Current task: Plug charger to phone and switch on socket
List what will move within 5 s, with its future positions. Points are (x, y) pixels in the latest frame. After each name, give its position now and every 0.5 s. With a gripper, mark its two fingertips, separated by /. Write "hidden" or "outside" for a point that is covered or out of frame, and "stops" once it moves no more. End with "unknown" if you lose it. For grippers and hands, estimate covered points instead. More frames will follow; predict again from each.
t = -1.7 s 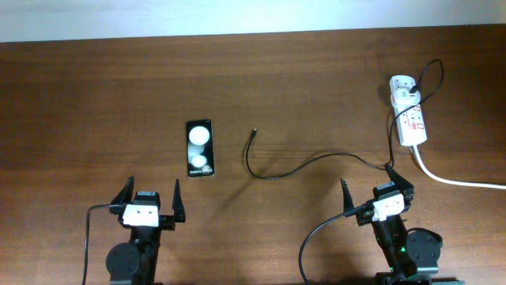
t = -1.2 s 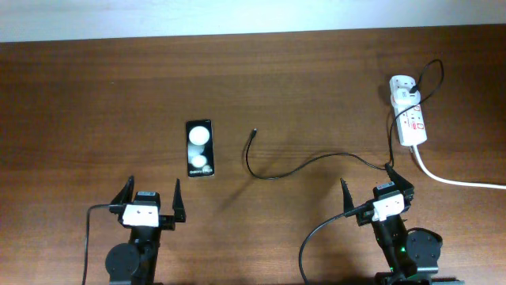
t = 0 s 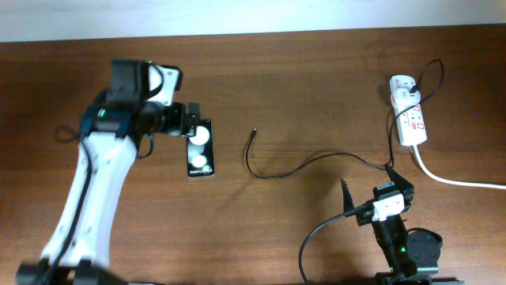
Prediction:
black Galaxy phone: (200, 148) (200, 148) (200, 148) (200, 148) (200, 148) (202, 148) (206, 147) (208, 146) (209, 140) (209, 132) (209, 134)
robot's left gripper: (161, 112)/(200, 118) (181, 119)/(216, 123) (183, 137)/(218, 136) (185, 142)/(219, 141) (182, 153)/(217, 152) (189, 156)/(223, 154) (194, 155)/(223, 151) (196, 154)/(222, 151) (197, 150)/(222, 146) (197, 138)/(222, 135) (198, 139)/(223, 136)

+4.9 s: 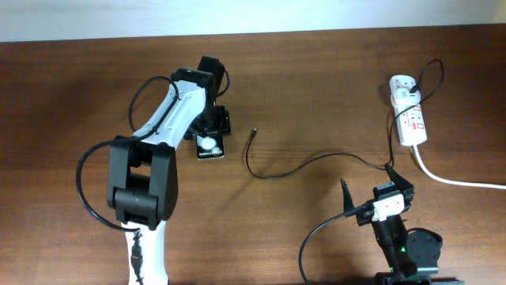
black Galaxy phone: (209, 131) (211, 139) (211, 139) (211, 136) (212, 126) (212, 117) (212, 109) (212, 102) (212, 105) (200, 109) (191, 114)
robot's left gripper: (196, 138)/(222, 135) (199, 147)/(224, 144) (197, 148)/(226, 144) (200, 146)/(225, 143) (200, 140)/(225, 137) (201, 118)/(227, 115) (201, 114)/(227, 111) (200, 105)/(227, 102) (202, 110)/(228, 102) (192, 125)/(215, 109) (187, 130)/(206, 109)

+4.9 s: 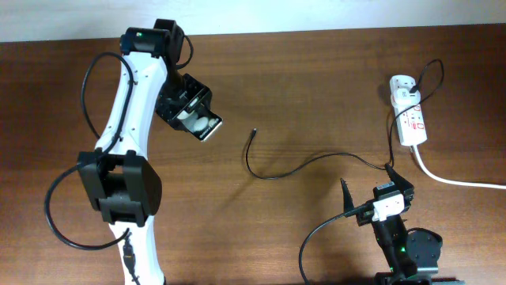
black Galaxy phone: (191, 113) (193, 116) (197, 118) (207, 119) (217, 118) (221, 117) (221, 117) (221, 117) (221, 117) (220, 117) (214, 118)
robot's left gripper: (188, 130)/(207, 109) (189, 132)/(207, 110) (198, 135)/(215, 113) (209, 135)/(224, 110) (219, 133)/(233, 107) (221, 132)/(234, 106) (221, 132)/(234, 106) (221, 133)/(234, 106) (221, 132)/(234, 106) (221, 132)/(234, 106) (217, 133)/(231, 107)
robot's right gripper: (343, 179)/(384, 165) (343, 179)/(384, 165) (343, 179)/(384, 165) (343, 179)/(384, 165) (343, 179)/(384, 165) (343, 179)/(384, 165) (352, 169)/(390, 161) (355, 161)/(391, 157) (358, 139)/(398, 138) (352, 141)/(394, 137) (343, 137)/(381, 135)

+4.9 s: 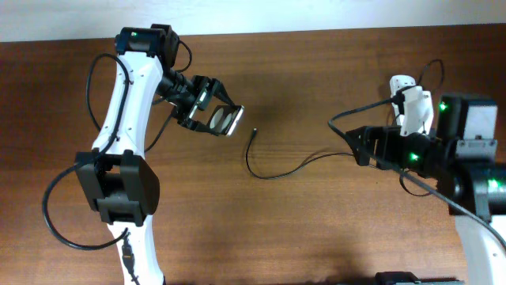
black Galaxy phone: (218, 118) (204, 118) (202, 118) (209, 120) (213, 122) (221, 124) (223, 125) (223, 125) (225, 126) (229, 131) (240, 121)
robot's left gripper: (219, 133)/(232, 106) (200, 136)/(216, 113) (199, 132)/(216, 110) (205, 134)/(220, 111) (210, 134)/(224, 111) (216, 136)/(231, 113) (221, 137)/(236, 114) (221, 136)/(236, 114) (222, 137)/(237, 114) (229, 122)/(229, 122) (228, 121)/(229, 119)
robot's right gripper: (347, 136)/(386, 134) (333, 137)/(367, 138) (312, 136)/(336, 138) (278, 119)/(297, 124) (262, 117)/(280, 126) (250, 116)/(266, 126) (233, 121)/(249, 130) (228, 124)/(239, 131) (230, 124)/(235, 126) (230, 127)/(230, 127) (246, 118)/(246, 118)

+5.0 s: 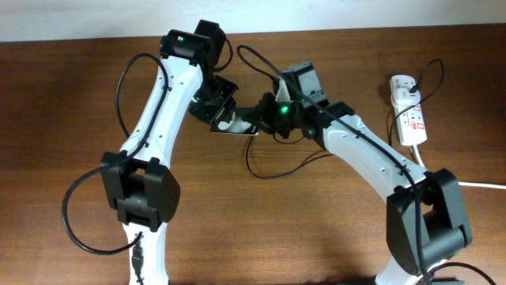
black Galaxy phone: (240, 121) (262, 123) (301, 114) (332, 117) (317, 98) (316, 80) (311, 67) (295, 63) (282, 57) stops
robot's left gripper: (228, 121)/(229, 119) (225, 114)/(239, 104) (231, 107)/(252, 97) (225, 103)/(247, 91) (225, 98)/(248, 86) (252, 73)/(269, 66) (264, 61)/(274, 51) (270, 54)/(279, 38) (276, 47)/(284, 34) (285, 48)/(291, 39) (287, 44)/(289, 42)
robot's right gripper: (246, 118)/(246, 118) (270, 119)/(271, 119) (316, 112)/(316, 112) (346, 118)/(346, 118) (334, 99)/(334, 99) (324, 83)/(324, 83) (328, 68)/(328, 68) (302, 69)/(302, 69) (287, 65)/(287, 65) stops

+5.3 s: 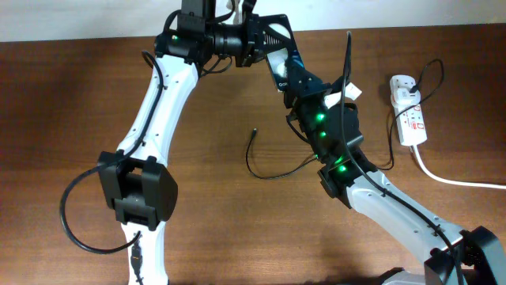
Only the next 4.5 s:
black Galaxy phone: (281, 53) (251, 58) (222, 63) (201, 75) (190, 81) (176, 80) (168, 79) stops
robot's left gripper: (288, 43)/(288, 42) (284, 42)/(284, 41) (227, 49)/(228, 48) (199, 70)/(200, 69) (198, 73)/(199, 72) (171, 70)/(172, 69) stops
robot's right gripper: (290, 62)/(289, 65) (293, 56)/(287, 73) (275, 95)/(292, 120) (272, 147)/(302, 155) (262, 122)/(293, 124) (257, 129)/(272, 133) (244, 137)/(258, 141) (241, 140)/(253, 143) (240, 138)/(252, 141) (247, 140)/(247, 140)

